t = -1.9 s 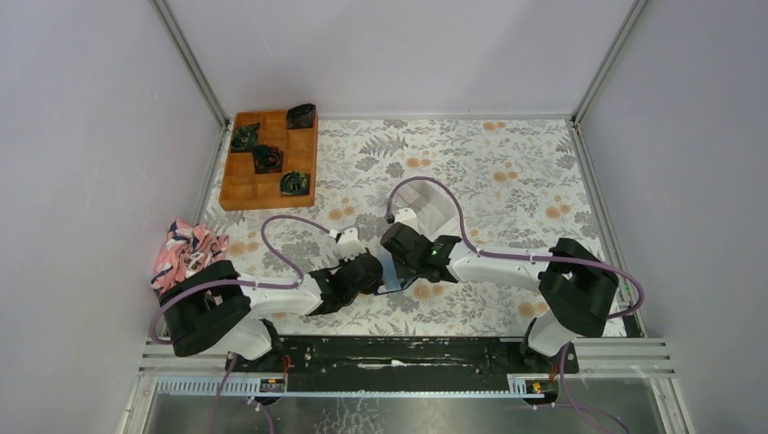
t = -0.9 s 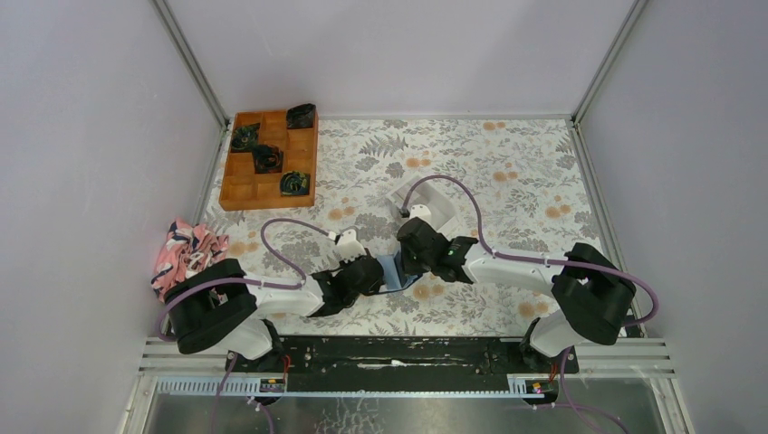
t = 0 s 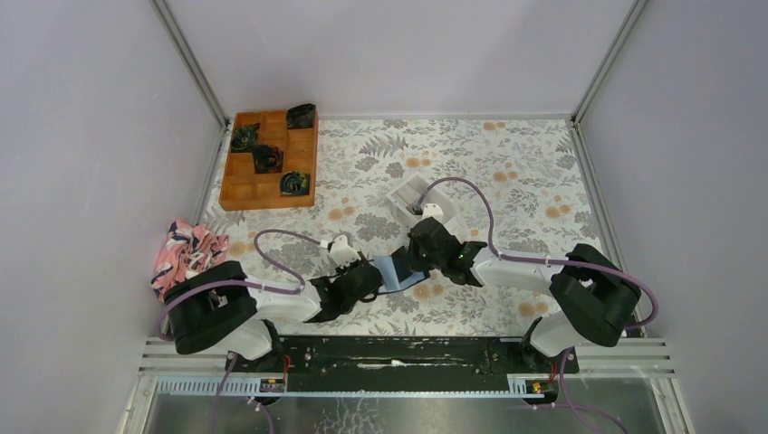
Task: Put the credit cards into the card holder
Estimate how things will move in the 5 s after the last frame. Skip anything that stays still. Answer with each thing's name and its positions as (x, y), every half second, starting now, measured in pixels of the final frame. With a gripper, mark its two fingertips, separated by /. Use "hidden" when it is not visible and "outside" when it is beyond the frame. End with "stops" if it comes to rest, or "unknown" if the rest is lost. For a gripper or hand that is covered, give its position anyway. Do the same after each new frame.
blue card holder: (400, 272) (401, 272) (401, 272) (400, 274) (395, 278) (389, 282) (385, 284) (385, 284) (387, 285) stops
black credit card: (402, 263) (403, 270) (403, 270) (400, 273) (396, 276) (391, 280) stops
robot's left gripper: (380, 273)/(380, 273) (380, 274)/(380, 274) (379, 276)/(379, 276) (378, 280)/(378, 280) (369, 292)/(373, 290) (354, 301)/(363, 296) (355, 306)/(355, 306) (355, 304)/(355, 304) (356, 303)/(356, 303) (357, 300)/(357, 300) (363, 293)/(363, 293)
robot's right gripper: (407, 259)/(407, 259) (409, 266)/(409, 266) (409, 266)/(409, 266) (407, 268)/(407, 268) (398, 275)/(398, 275) stops

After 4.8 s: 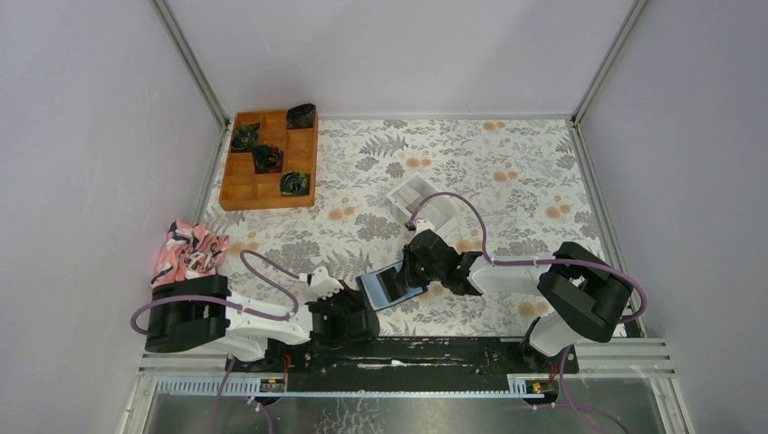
black credit card: (394, 283) (394, 283) (395, 283) (392, 284) (389, 285) (386, 285) (386, 285) (386, 286) (385, 287) (382, 288) (378, 291)
robot's left gripper: (361, 294)/(361, 294) (369, 291)/(369, 291) (376, 291)/(376, 291) (375, 312)/(375, 312) (361, 324)/(361, 324) (360, 306)/(360, 306) (353, 310)/(353, 310) (356, 305)/(356, 305) (359, 298)/(359, 298) stops

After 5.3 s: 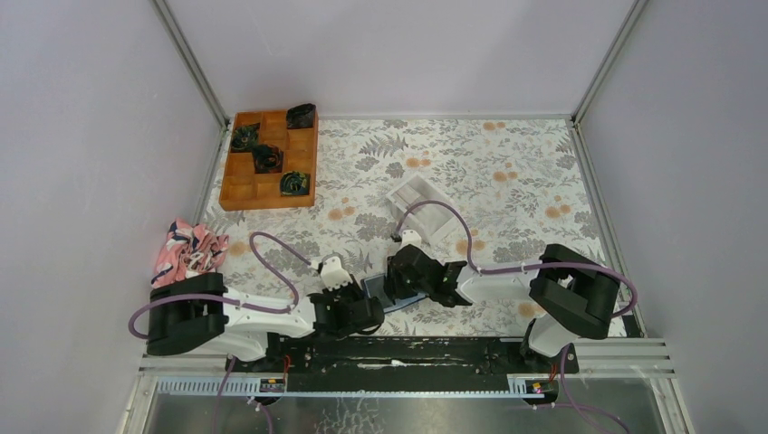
blue card holder: (394, 291) (395, 293) (396, 295) (397, 294) (398, 286) (401, 282) stops
black credit card: (377, 293) (381, 295) (385, 297) (387, 295) (383, 285) stops
robot's left gripper: (363, 294)/(363, 294) (363, 297)/(363, 297) (361, 295)/(361, 295) (358, 292)/(358, 292) (351, 288)/(351, 288) (353, 287)/(353, 287) (360, 285)/(360, 285) (361, 283)/(361, 283) (360, 278)/(365, 277) (354, 251)/(378, 243) (361, 241)/(386, 232)
robot's right gripper: (385, 289)/(390, 287) (392, 293)/(400, 290) (393, 287)/(402, 283) (410, 314)/(410, 314) (393, 307)/(393, 307) (396, 300)/(396, 300) (412, 302)/(412, 302) (422, 291)/(422, 291) (424, 292)/(429, 290) (413, 257)/(439, 246) (412, 204)/(434, 198)

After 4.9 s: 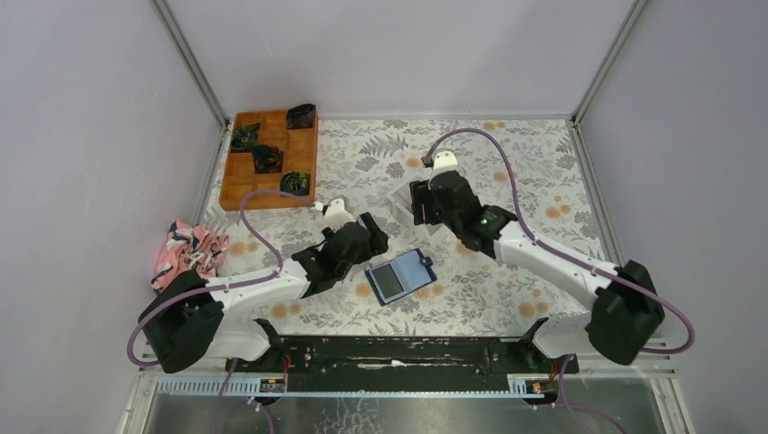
black credit card: hidden hidden hidden hidden hidden hidden hidden (434, 169) (433, 160) (425, 209) (418, 234)
white plastic tray: (421, 205) (422, 208) (425, 210) (428, 211) (435, 205) (439, 198) (439, 191) (437, 189) (434, 188) stops
robot's left gripper: (360, 242)/(385, 234) (367, 239)/(388, 231) (376, 227)/(398, 221) (380, 223)/(398, 217) (389, 215)/(406, 210) (388, 204)/(405, 199) (389, 193)/(405, 189) (387, 188)/(405, 184) (382, 183)/(401, 180) (388, 205)/(404, 209) (403, 219)/(415, 230)
robot's right gripper: (414, 206)/(436, 200) (409, 200)/(427, 196) (408, 190)/(425, 186) (403, 187)/(418, 185) (406, 185)/(416, 183) (411, 176)/(420, 175) (419, 163)/(420, 163) (433, 159)/(433, 159) (436, 149)/(436, 149) (427, 198)/(427, 198) (420, 224)/(420, 224)

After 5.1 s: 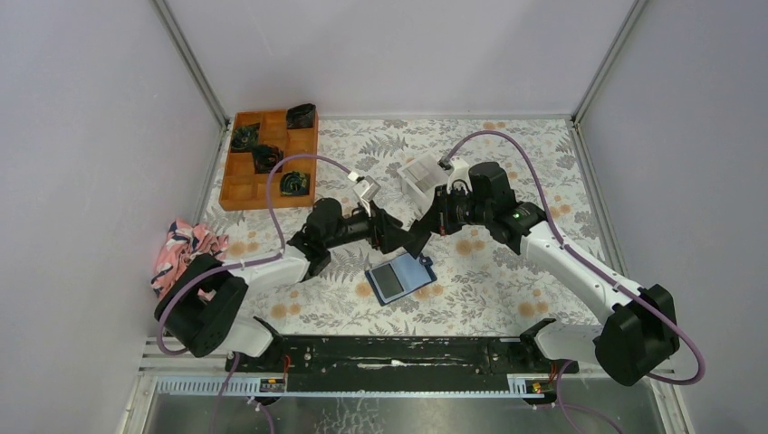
black credit card: (416, 239) (412, 241) (409, 242) (406, 243) (401, 270) (390, 271) (389, 274) (389, 277) stops
robot's left gripper: (404, 221)/(415, 233) (412, 235)/(416, 242) (412, 240)/(412, 240) (403, 242)/(403, 242) (401, 271)/(401, 271) (390, 273)/(390, 273) (388, 275)/(388, 275) (389, 278)/(389, 278) stops
robot's right gripper: (419, 225)/(419, 225) (416, 227)/(416, 227) (417, 227)/(417, 227) (421, 222)/(433, 219) (432, 233)/(444, 231) (431, 242)/(442, 240) (429, 244)/(440, 242) (430, 247)/(440, 245) (430, 249)/(440, 248) stops

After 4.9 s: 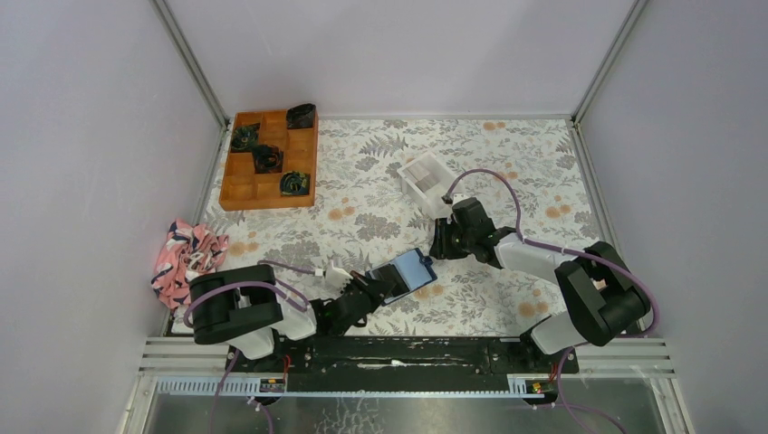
robot's left gripper: (393, 281)/(393, 281) (393, 278)/(393, 278) (394, 277)/(394, 277) (397, 276)/(397, 276) (398, 276)/(398, 276) (395, 274)/(395, 274) (400, 274)/(400, 274) (404, 275)/(405, 274) (400, 279)/(407, 274) stops
robot's right gripper: (430, 252)/(440, 251) (430, 254)/(439, 253) (429, 252)/(437, 251) (426, 252)/(435, 251) (424, 252)/(433, 252) (419, 254)/(429, 253) (416, 257)/(425, 256) (413, 259)/(422, 257) (412, 260)/(421, 259) stops

